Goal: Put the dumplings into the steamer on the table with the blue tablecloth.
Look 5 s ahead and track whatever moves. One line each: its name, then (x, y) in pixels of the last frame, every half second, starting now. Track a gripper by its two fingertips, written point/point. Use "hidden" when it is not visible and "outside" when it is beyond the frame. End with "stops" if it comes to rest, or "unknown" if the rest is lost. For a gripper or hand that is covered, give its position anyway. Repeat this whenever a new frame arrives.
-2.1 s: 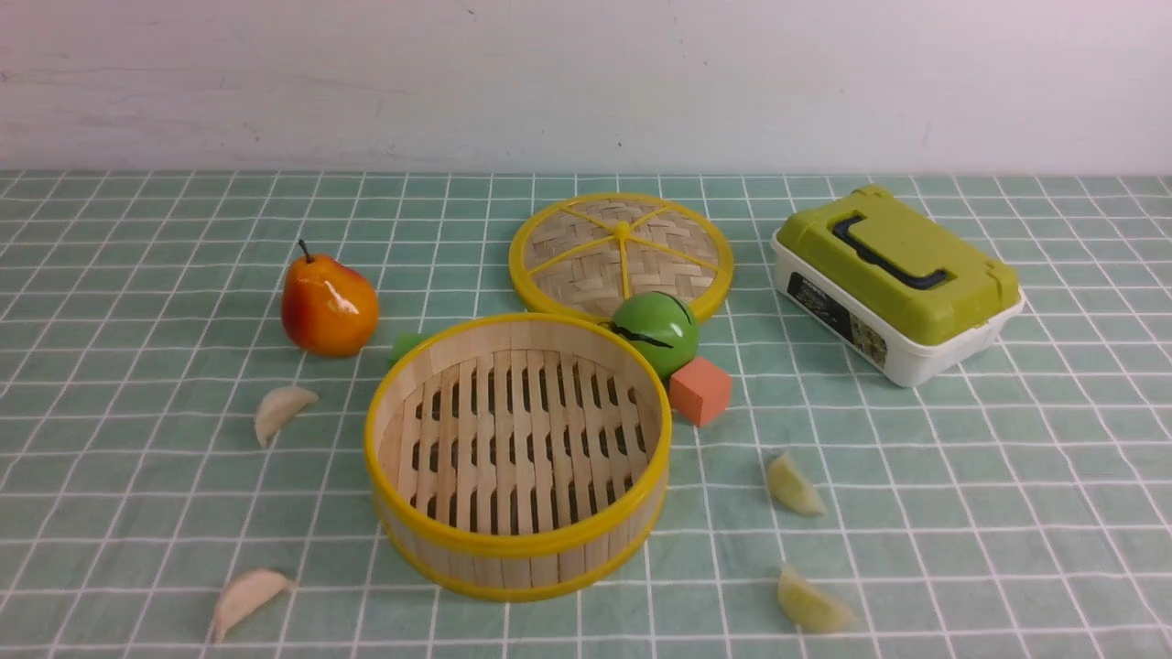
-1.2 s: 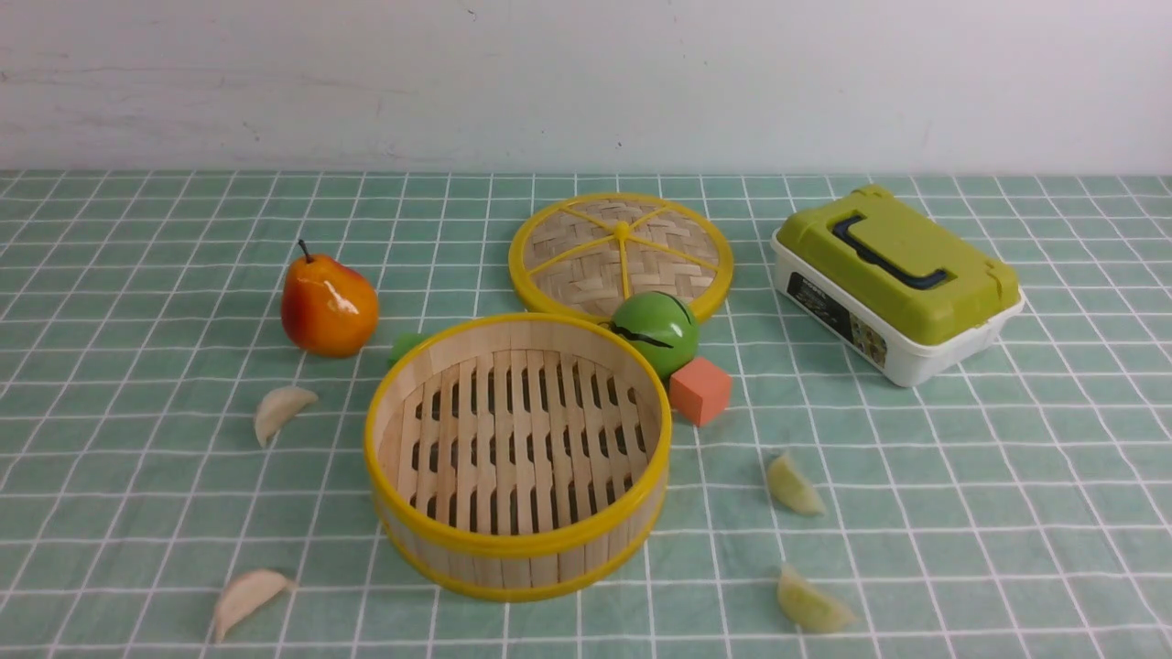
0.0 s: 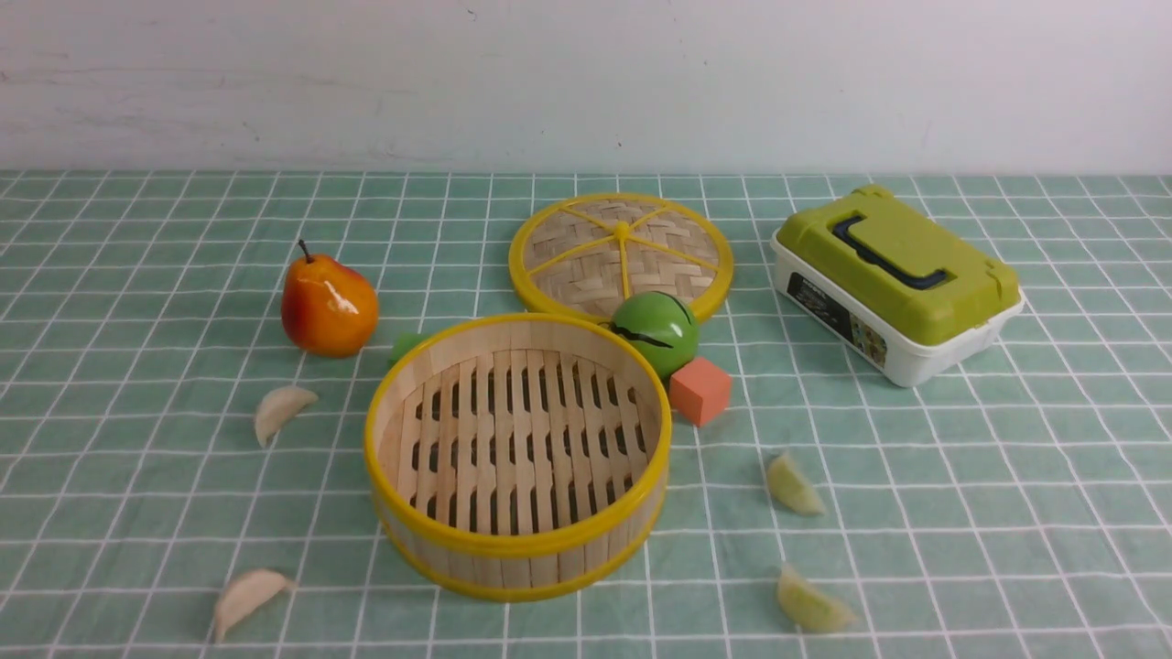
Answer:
white dumpling: (249, 599) (249, 599) (249, 599) (249, 599) (249, 599) (343, 414) (472, 414) (480, 427) stops
white dumpling: (280, 412) (280, 412) (280, 412) (280, 412) (280, 412) (280, 412) (280, 412) (280, 412) (280, 412) (285, 407) (352, 391)
robot's left gripper: outside outside outside (231, 514)/(252, 512) (207, 571)/(281, 590) (275, 450)/(315, 449) (465, 413)/(498, 406) (448, 406)/(508, 396) (269, 339)/(321, 360) (252, 408)/(297, 414) (335, 341)/(362, 337)
robot's right gripper: outside outside outside (1084, 637)/(1087, 636) (1065, 635)/(1068, 634) (1060, 632)/(1064, 631) (1059, 630)/(1064, 629) (1055, 630)/(1061, 628) stops

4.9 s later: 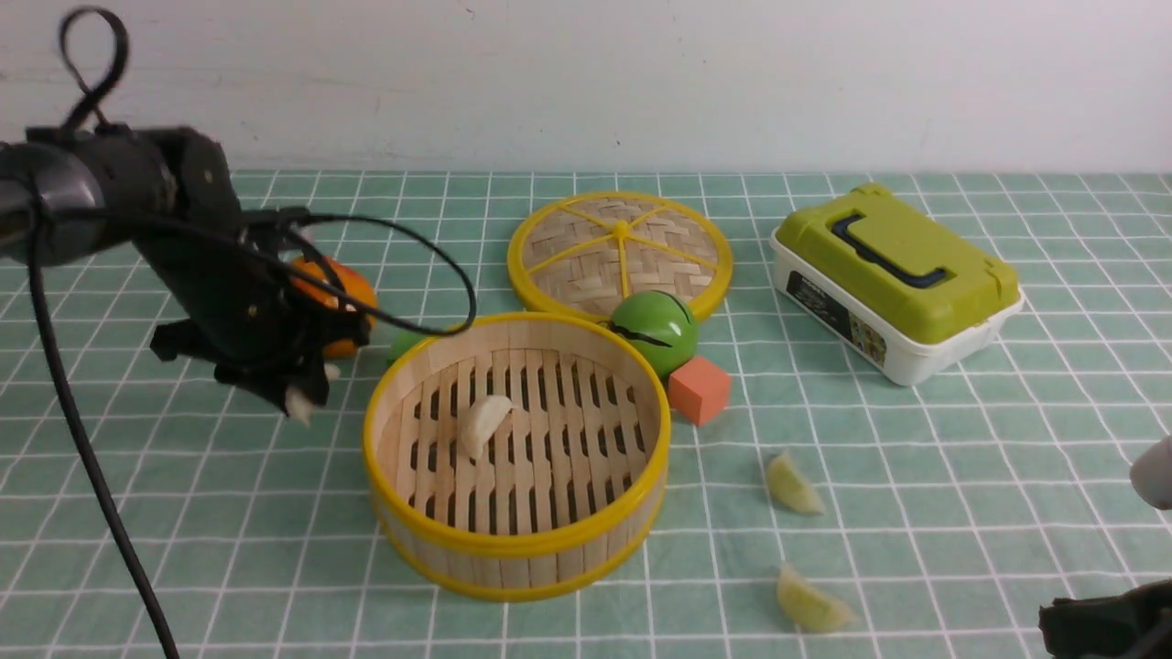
white dumpling: (306, 390) (538, 394) (557, 420) (564, 430) (564, 430) (564, 430) hidden hidden (564, 430) (564, 430) hidden
pale green dumpling: (811, 604) (811, 604) (811, 604) (813, 604) (816, 604) (784, 556) (485, 456) (483, 494) stops
robot's left gripper: (294, 396)/(321, 395) (526, 395)/(553, 395) (531, 433)/(579, 432) (442, 230)/(488, 231) (123, 408)/(123, 408) outside outside outside stops
robot's right gripper: (1050, 630)/(1061, 627) (1050, 627)/(1062, 624) (1045, 639)/(1059, 635) (933, 601)/(977, 584) (793, 583)/(830, 554) (741, 547)/(766, 538) (463, 427)/(490, 424) (456, 470)/(503, 472) (584, 360)/(630, 338) (750, 473)/(785, 456) (767, 487)/(789, 479)

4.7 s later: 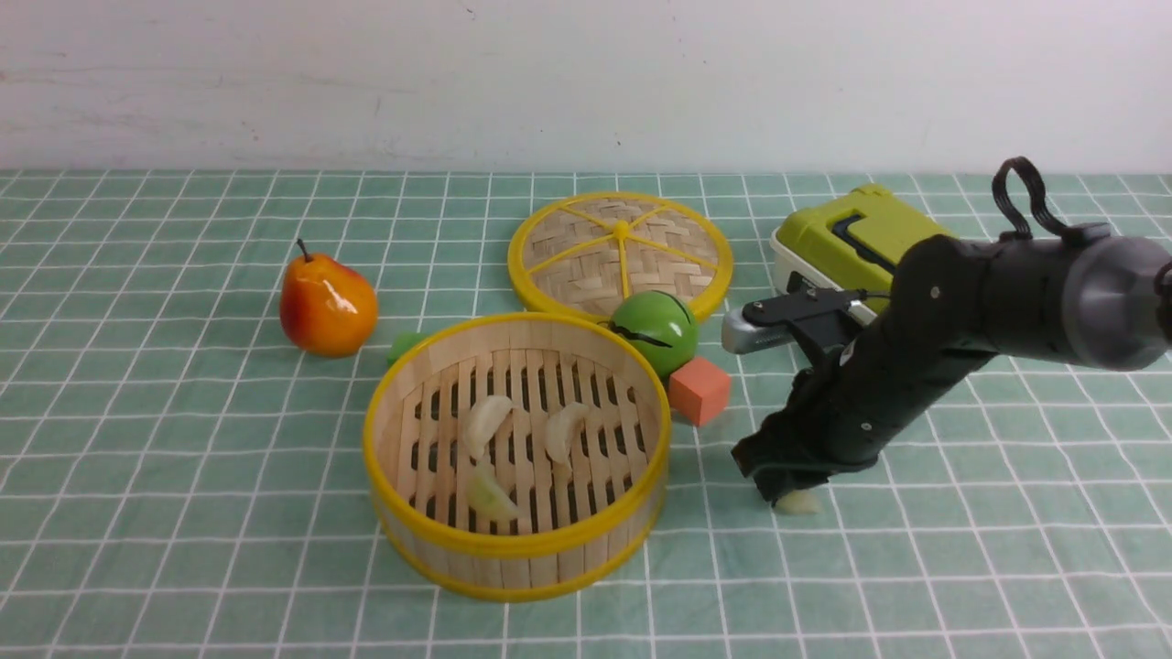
pale green dumpling: (791, 485) hidden hidden (531, 481) stops
robot's right gripper: (763, 490)/(787, 481) (690, 380)/(713, 374) (501, 474)/(522, 460) (506, 443)/(549, 410) (960, 204)/(960, 204) (1054, 521)/(1055, 520) (1068, 623)/(1071, 621) outside outside stops

